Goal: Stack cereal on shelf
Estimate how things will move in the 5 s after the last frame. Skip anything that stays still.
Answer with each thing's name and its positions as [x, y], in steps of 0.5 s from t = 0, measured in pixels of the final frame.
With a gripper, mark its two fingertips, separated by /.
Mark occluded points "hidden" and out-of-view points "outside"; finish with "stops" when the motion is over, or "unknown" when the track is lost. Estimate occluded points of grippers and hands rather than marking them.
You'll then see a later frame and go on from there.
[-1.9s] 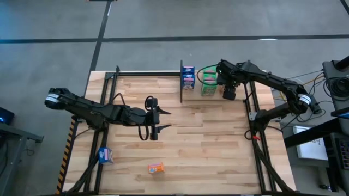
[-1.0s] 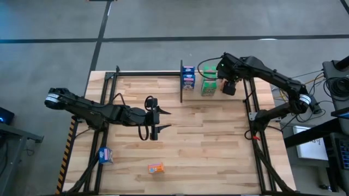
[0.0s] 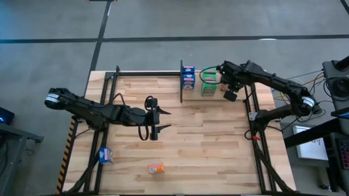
robot's left gripper: [171, 114]/[171, 124] [171, 114]/[171, 124] [171, 114]/[171, 124] [171, 114]/[171, 124] [171, 114]/[171, 125] [171, 115]/[171, 124] [170, 116]/[171, 126] [167, 135]/[167, 146] [166, 147]/[166, 157] [141, 157]/[143, 167] [136, 174]/[138, 184]
robot's right gripper: [232, 87]/[232, 87] [235, 85]/[235, 85] [235, 84]/[235, 83] [235, 84]/[235, 84] [227, 89]/[227, 89] [212, 100]/[212, 100] [202, 119]/[202, 119] [195, 135]/[195, 135] [191, 141]/[191, 141] [184, 148]/[184, 148] [176, 159]/[176, 159]

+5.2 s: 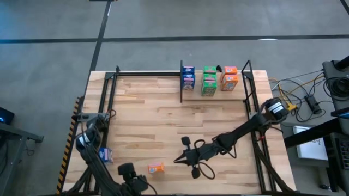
orange cereal box: [156, 168] [156, 168] [157, 167] [161, 165] [164, 165] [163, 166] [163, 166] [168, 163] [189, 145] [212, 118] [225, 101]
robot's left gripper: [137, 176]/[139, 184] [142, 174]/[143, 177] [149, 171]/[150, 173] [154, 170]/[155, 171] [157, 168]/[157, 170] [156, 170]/[157, 171] [156, 170]/[157, 172] [157, 172]/[158, 174] [162, 175]/[163, 176] [168, 168]/[168, 169] [168, 155]/[169, 157]
robot's right gripper: [174, 161]/[174, 161] [170, 163]/[170, 163] [166, 167]/[166, 167] [165, 167]/[165, 166] [166, 169]/[163, 159] [165, 169]/[163, 158] [165, 168]/[163, 161] [168, 166]/[167, 161] [190, 149]/[189, 143] [212, 121]/[212, 116] [227, 102]/[229, 98]

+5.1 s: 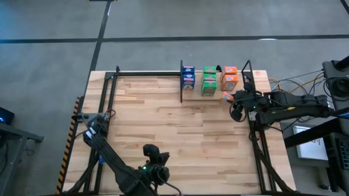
orange cereal box: [228, 98] [228, 92] stops
robot's left gripper: [169, 153]/[169, 154] [165, 141]/[165, 142] [160, 134]/[161, 135] [160, 134]/[161, 136] [161, 135]/[162, 136] [161, 135]/[162, 137] [163, 134]/[164, 136] stops
robot's right gripper: [227, 101]/[229, 96] [228, 95]/[230, 91] [223, 95]/[225, 91] [222, 94]/[224, 90] [222, 94]/[226, 88] [223, 93]/[226, 87] [221, 88]/[223, 85] [217, 88]/[217, 88] [222, 87]/[222, 87] [223, 88]/[223, 88] [224, 86]/[225, 86]

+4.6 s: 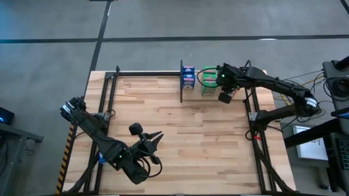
robot's right gripper: [223, 87]/[223, 87] [223, 86]/[223, 86] [224, 85]/[224, 85] [218, 91]/[218, 91] [233, 91]/[233, 91] [241, 87]/[241, 87] [240, 88]/[241, 88] [238, 85]/[238, 84] [225, 87]/[225, 87] stops

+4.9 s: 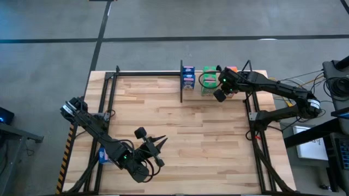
robot's left gripper: [166, 135]/[167, 137] [166, 136]/[167, 137] [167, 136]/[168, 138] [167, 136]/[168, 138] [167, 136]/[168, 138] [167, 136]/[168, 138] [167, 137]/[168, 138] [149, 147]/[150, 148] [117, 156]/[119, 156] [107, 159]/[111, 160] [99, 157]/[111, 158]
robot's right gripper: [222, 87]/[223, 87] [223, 88]/[223, 88] [224, 88]/[224, 88] [222, 86]/[222, 86] [223, 87]/[223, 86] [224, 87]/[224, 87] [218, 91]/[218, 91] [212, 107]/[212, 107] [211, 120]/[211, 120] stops

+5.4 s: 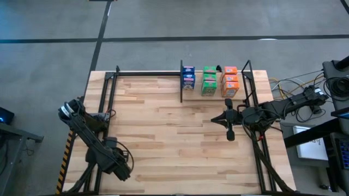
blue cereal box: hidden hidden hidden [176, 120] hidden hidden hidden hidden [189, 89] hidden hidden
robot's left gripper: [101, 154]/[113, 155] [105, 156]/[112, 156] [132, 147]/[138, 149] [167, 121]/[170, 127] [188, 98]/[188, 104] [193, 90]/[192, 96] [191, 87]/[190, 93] [189, 88]/[189, 93] [189, 86]/[188, 93] [189, 85]/[189, 93] [192, 87]/[192, 96]

